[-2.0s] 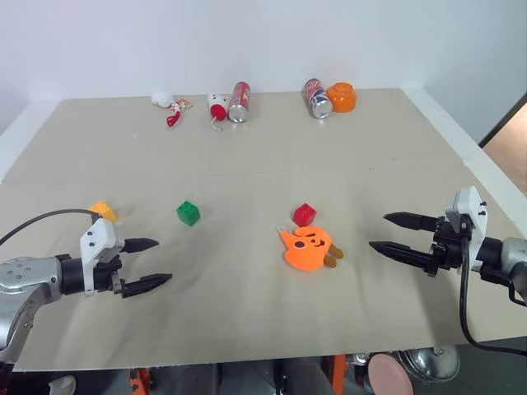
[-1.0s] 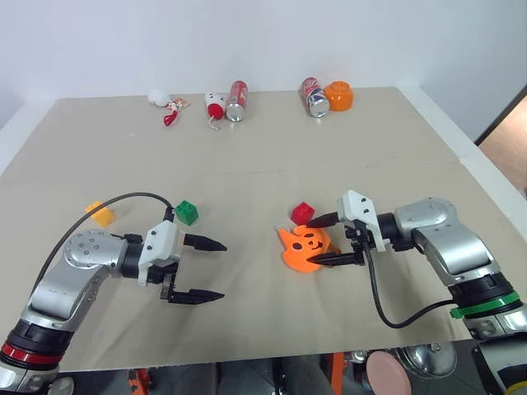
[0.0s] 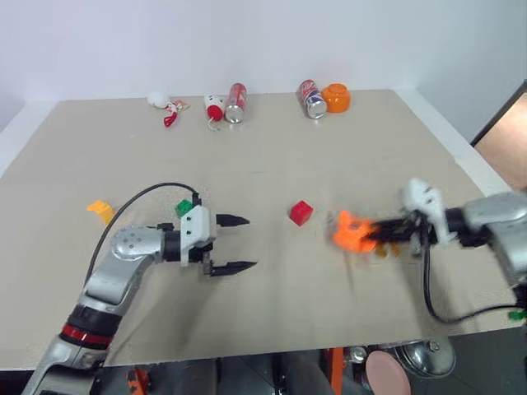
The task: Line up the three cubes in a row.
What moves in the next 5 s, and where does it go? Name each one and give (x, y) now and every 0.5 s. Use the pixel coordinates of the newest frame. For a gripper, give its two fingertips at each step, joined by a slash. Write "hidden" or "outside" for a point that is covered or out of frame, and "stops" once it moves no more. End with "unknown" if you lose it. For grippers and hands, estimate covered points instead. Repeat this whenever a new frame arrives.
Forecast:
orange plush toy: (361, 234) (401, 185) (412, 180) (409, 176) (411, 177) (410, 177) (409, 177) (408, 177) (406, 176) (405, 175) (410, 177)
red cube: (301, 213) (295, 211) (293, 211) (291, 210) (291, 210) (291, 210) (291, 209) (291, 216) (290, 227) (290, 238) (279, 232)
green cube: (186, 211) (180, 213) (178, 214) stops
yellow cube: (100, 212) (94, 216) (90, 218) (89, 220) (90, 219) (89, 219) (89, 219) (88, 219) (86, 219) (84, 220) (88, 219)
left gripper: (249, 222)/(257, 263) (255, 215)/(265, 253) (256, 217)/(267, 254) (242, 221)/(252, 258) (241, 220)/(251, 256) (240, 215)/(253, 250) (240, 211)/(255, 243) (236, 210)/(252, 245) (230, 210)/(243, 247) (223, 211)/(235, 250) (196, 221)/(211, 260)
right gripper: (370, 224)/(365, 237) (401, 171)/(390, 176) (404, 155)/(386, 154) (356, 198)/(340, 222) (332, 199)/(315, 221) (316, 201)/(300, 223) (306, 202)/(290, 222) (301, 207)/(287, 228) (297, 218)/(286, 239) (294, 230)/(286, 251) (283, 222)/(277, 244)

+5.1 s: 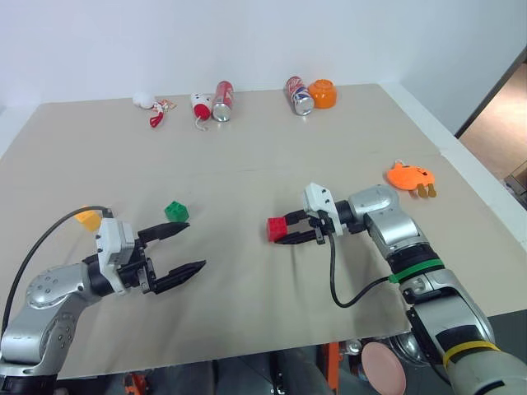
red cube: (277, 230) (286, 240) stops
green cube: (176, 213) (176, 213) (176, 213) (176, 214) (173, 215) (174, 214) (172, 215) (173, 215) (174, 215) (199, 230) (215, 245)
yellow cube: (89, 219) (86, 219) (87, 219) (88, 220) (82, 221) (85, 219) (82, 220) (82, 220) (82, 220) (76, 221) (80, 219)
left gripper: (189, 224)/(206, 262) (187, 220)/(205, 258) (185, 220)/(204, 257) (184, 225)/(203, 258) (165, 236)/(193, 254) (141, 231)/(173, 242) (156, 215)/(183, 227) (162, 214)/(184, 223) (167, 213)/(185, 220) (195, 224)/(208, 242) (213, 237)/(222, 257)
right gripper: (280, 220)/(274, 242) (289, 230)/(283, 253) (296, 228)/(295, 254) (306, 224)/(314, 257) (274, 124)/(267, 161) (245, 150)/(234, 183) (249, 154)/(234, 186) (252, 154)/(237, 186) (255, 154)/(239, 185) (278, 208)/(278, 249) (297, 215)/(302, 259)

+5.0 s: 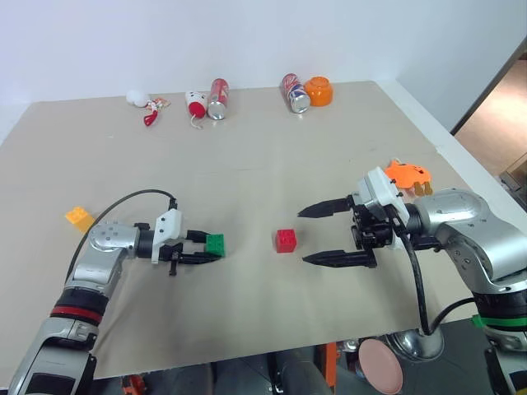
green cube: (215, 245) (224, 244) (231, 244) (234, 243) (232, 243) (229, 243) stops
left gripper: (213, 237)/(222, 257) (222, 236)/(231, 255) (229, 236)/(238, 254) (232, 235)/(241, 259) (226, 232)/(234, 267) (194, 228)/(202, 260) (168, 228)/(180, 258) (140, 207)/(162, 227) (66, 210)/(103, 210) (52, 222)/(91, 220) (67, 220)/(103, 221)
right gripper: (297, 215)/(302, 259) (305, 215)/(309, 257) (307, 212)/(309, 253) (307, 210)/(309, 251) (305, 207)/(308, 248) (300, 202)/(305, 243) (292, 199)/(298, 240) (284, 195)/(290, 235) (263, 183)/(268, 225) (259, 187)/(266, 229) (258, 186)/(262, 230)

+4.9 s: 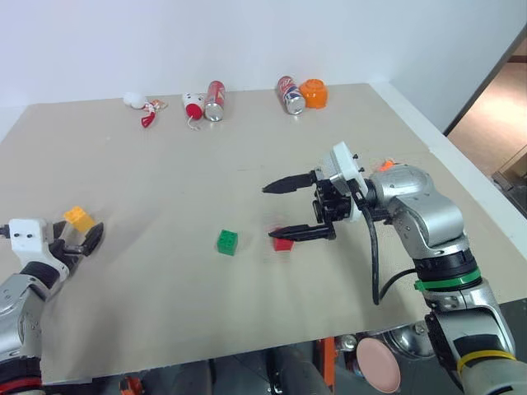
yellow cube: (79, 219) (81, 218) (82, 217) (125, 219) (169, 221) (186, 222) (185, 225) (175, 236) (174, 241) (182, 235) (176, 239)
left gripper: (67, 221)/(103, 222) (66, 219)/(101, 218) (73, 216)/(105, 212) (121, 215)/(145, 220) (168, 214)/(186, 228) (186, 215)/(202, 233) (185, 217)/(202, 234) (176, 227)/(192, 245) (180, 232)/(190, 250) (183, 226)/(199, 242) (177, 230)/(193, 248)
right gripper: (262, 191)/(268, 235) (241, 169)/(238, 212) (240, 164)/(235, 207) (256, 179)/(256, 225) (273, 195)/(278, 243) (281, 204)/(287, 253) (287, 204)/(290, 252) (285, 203)/(289, 252) (281, 203)/(286, 252) (282, 203)/(287, 251) (287, 202)/(291, 248)

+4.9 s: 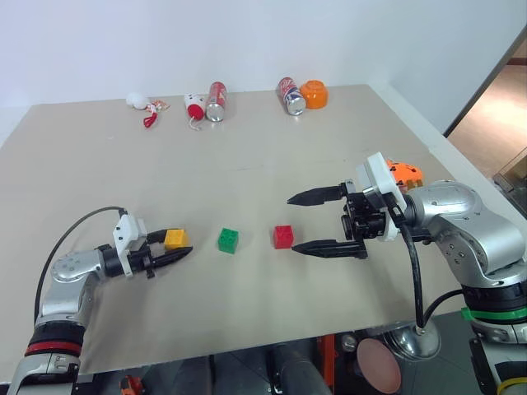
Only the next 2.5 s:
left gripper: (177, 230)/(193, 248) (179, 230)/(194, 247) (183, 229)/(195, 250) (181, 227)/(195, 254) (151, 236)/(163, 264) (87, 232)/(116, 242)
right gripper: (287, 202)/(291, 248) (287, 203)/(291, 249) (291, 204)/(294, 248) (290, 205)/(293, 248) (287, 200)/(292, 244) (302, 154)/(287, 185)

